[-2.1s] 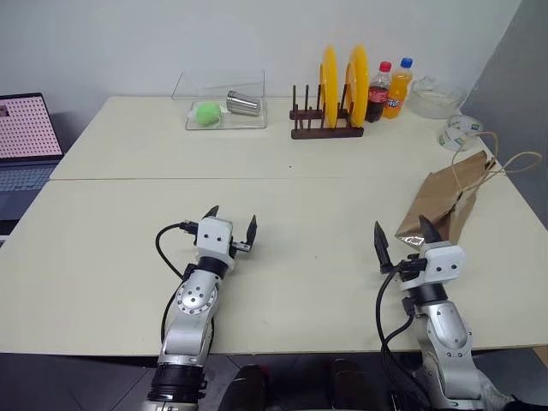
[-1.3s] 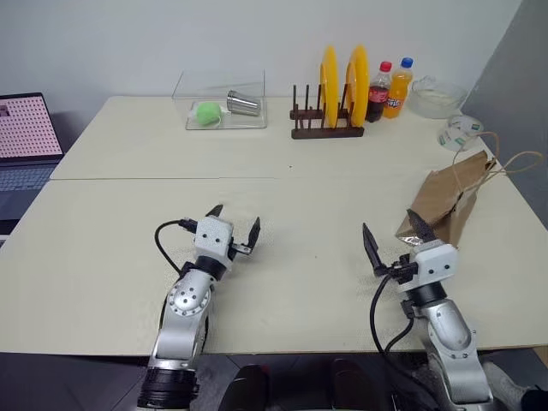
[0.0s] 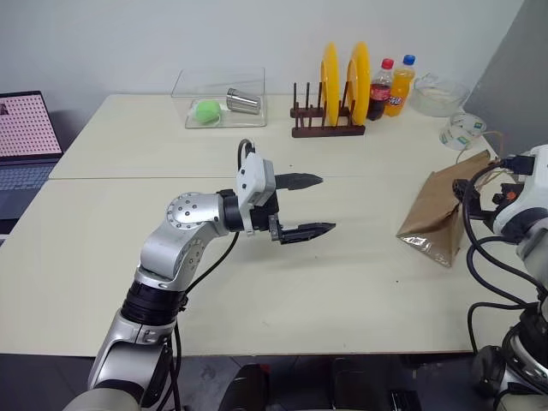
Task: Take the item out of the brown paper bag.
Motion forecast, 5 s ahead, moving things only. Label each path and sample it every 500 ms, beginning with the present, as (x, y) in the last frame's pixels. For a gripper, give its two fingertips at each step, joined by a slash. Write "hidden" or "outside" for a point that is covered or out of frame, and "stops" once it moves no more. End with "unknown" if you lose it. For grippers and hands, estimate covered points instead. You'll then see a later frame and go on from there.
brown paper bag: (445, 205) (445, 205) (445, 204) (445, 201) (401, 183) (329, 170) (297, 181) (296, 180) (298, 178) (300, 174) (301, 170)
left gripper: (324, 180)/(337, 224) (326, 182)/(338, 227) (327, 186)/(338, 232) (328, 191)/(338, 236) (308, 207)/(317, 251) (273, 229)/(288, 269) (242, 227)/(266, 261) (223, 216)/(254, 245) (225, 200)/(259, 229) (239, 198)/(270, 228) (252, 195)/(282, 227)
right gripper: (456, 182)/(502, 167) (449, 180)/(492, 165) (450, 180)/(480, 170) (453, 184)/(470, 176) (411, 172)/(419, 165) (334, 158)/(340, 152) (297, 166)/(302, 160) (297, 168)/(302, 158) (301, 174)/(308, 146) (324, 147)/(337, 115) (347, 120)/(365, 83)

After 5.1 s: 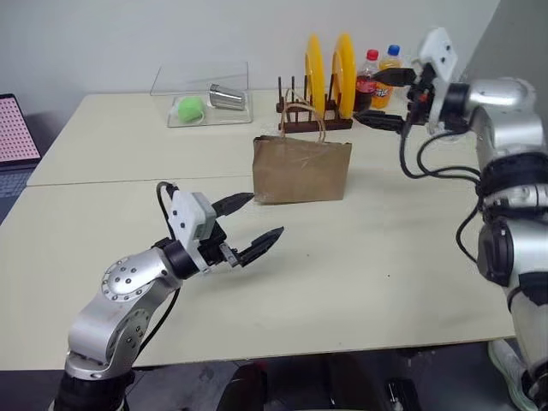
brown paper bag: (301, 170) (311, 167) (312, 167) (308, 169) (310, 178) (312, 199) (315, 219) (317, 219) (319, 219) (319, 218) (322, 212)
left gripper: (255, 194)/(284, 227) (263, 166)/(275, 180) (270, 131)/(269, 136) (277, 129)/(276, 135) (279, 154)/(280, 158) (275, 177)/(274, 186) (273, 200)/(267, 223) (299, 235)/(289, 261) (323, 255)/(314, 276) (343, 247)/(340, 253) (350, 217)/(348, 223)
right gripper: (352, 115)/(371, 76) (333, 192)/(365, 161) (332, 207)/(372, 183) (339, 216)/(380, 194) (337, 233)/(375, 208) (338, 247)/(373, 220) (340, 265)/(372, 235) (336, 293)/(365, 260) (332, 312)/(359, 276) (322, 315)/(348, 278) (289, 314)/(312, 271)

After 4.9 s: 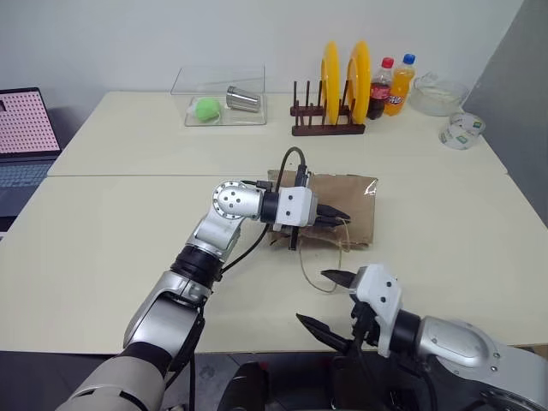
brown paper bag: (322, 212) (322, 208) (322, 204) (322, 203) (322, 204) (323, 203) (323, 200) (324, 200) (323, 205) stops
left gripper: (351, 217)/(349, 223) (350, 207)/(348, 213) (350, 196)/(348, 201) (351, 195)/(349, 200) (349, 197)/(347, 202) (345, 171)/(343, 177) (341, 128)/(339, 135) (346, 117)/(344, 125) (353, 129)/(352, 136) stops
right gripper: (295, 313)/(320, 272) (301, 314)/(319, 280) (316, 313)/(328, 291) (318, 306)/(335, 270) (318, 286)/(327, 266) (319, 280)/(322, 273) (321, 282)/(323, 276) (319, 282)/(328, 260) (314, 272)/(331, 245) (311, 232)/(326, 204) (309, 226)/(319, 196)

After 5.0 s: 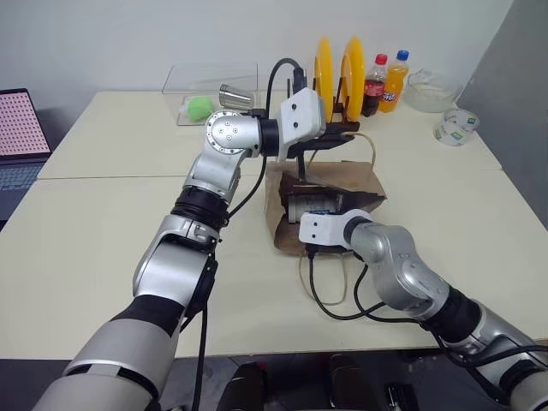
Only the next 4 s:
brown paper bag: (324, 207) (324, 208) (322, 200) (319, 188) (319, 186) (316, 185) (316, 185) (318, 184) (315, 171)
white bottle with blue label: (312, 209) (314, 211) (310, 211) (323, 174) (407, 178) (442, 219) (441, 228) (447, 226) (444, 224)
left gripper: (353, 130)/(355, 138) (351, 130)/(352, 138) (345, 130)/(347, 138) (341, 131)/(343, 139) (341, 130)/(342, 138) (341, 130)/(342, 138) (339, 128)/(340, 135) (336, 124)/(337, 131) (316, 91)/(327, 125)
right gripper: (309, 226)/(319, 196) (310, 223)/(320, 197) (310, 225)/(320, 197) (319, 200)/(336, 163) (400, 203)/(419, 168) (443, 236)/(452, 204) (406, 243)/(422, 209) (347, 241)/(383, 204) (340, 215)/(378, 182)

